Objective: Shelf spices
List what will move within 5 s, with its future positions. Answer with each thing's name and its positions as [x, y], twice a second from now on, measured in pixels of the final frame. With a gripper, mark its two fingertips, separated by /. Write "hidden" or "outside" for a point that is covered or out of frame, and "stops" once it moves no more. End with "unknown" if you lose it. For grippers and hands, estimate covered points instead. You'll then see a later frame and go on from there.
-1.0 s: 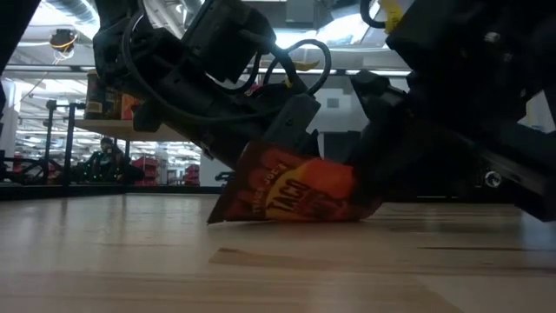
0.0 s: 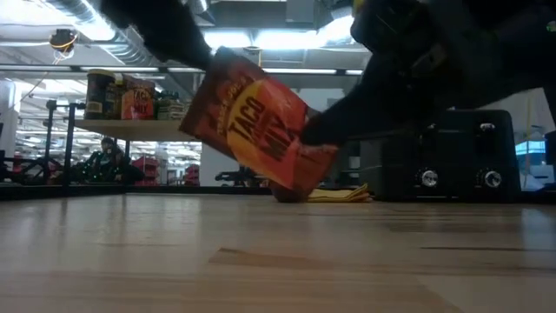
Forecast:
orange taco seasoning packet: [261, 123] [244, 73] [226, 52] [163, 29] [153, 65] [152, 79] [152, 92] stops
robot's left gripper: [219, 69]/[213, 54] [207, 68]/[198, 53] [215, 38]/[214, 37] [157, 19]/[157, 19] [151, 68]/[152, 68] [149, 89]/[149, 89] [151, 91]/[154, 91] [152, 62]/[159, 62] outside outside [189, 47]/[189, 47]
robot's right gripper: [301, 125]/[301, 126] [282, 77]/[282, 80] [265, 40]/[266, 53] [268, 53]/[270, 70] [271, 73]/[277, 84] [273, 80]/[279, 90] [273, 80]/[279, 90] [272, 79]/[278, 88] [264, 9]/[269, 27] [305, 37]/[305, 41] [391, 62]/[390, 64]

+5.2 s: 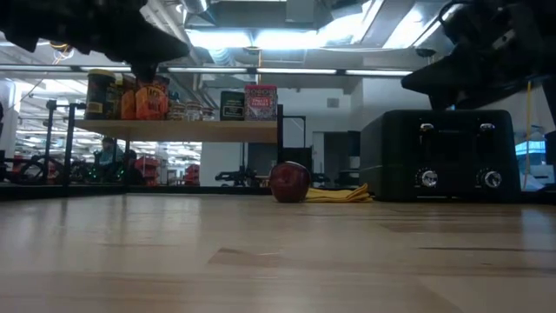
robot's left gripper: [189, 50]/[189, 49] [164, 66]/[164, 66] [143, 60]/[143, 60] [140, 68]/[140, 67] stops
robot's right gripper: [404, 71]/[402, 73] [429, 76]/[427, 78] [442, 61]/[440, 64] stops

